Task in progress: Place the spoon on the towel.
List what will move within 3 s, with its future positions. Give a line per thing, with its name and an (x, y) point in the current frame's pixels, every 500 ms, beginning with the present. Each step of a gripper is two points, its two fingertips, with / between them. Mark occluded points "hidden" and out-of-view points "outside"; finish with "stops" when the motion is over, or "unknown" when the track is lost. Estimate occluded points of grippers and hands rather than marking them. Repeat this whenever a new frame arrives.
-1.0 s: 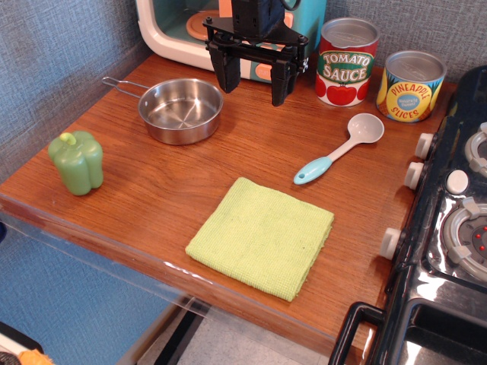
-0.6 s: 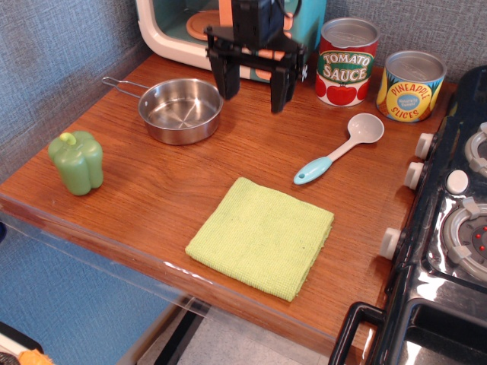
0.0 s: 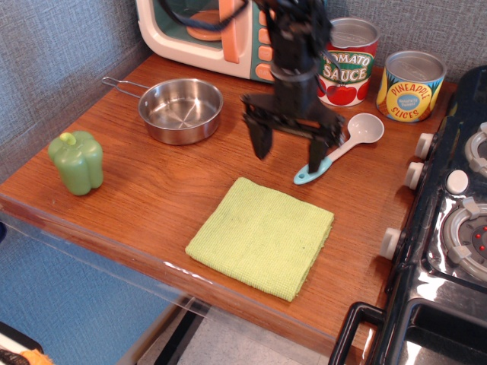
white spoon with blue handle: (339, 149) (330, 141) (323, 140) (312, 157) (298, 186) (269, 223) (260, 231)
black robot gripper: (262, 157)/(314, 171) (286, 163)/(325, 175) (294, 157)/(315, 164) (283, 176)/(305, 184) (265, 208)/(288, 218) (236, 241)/(263, 253) (222, 219)/(264, 237)

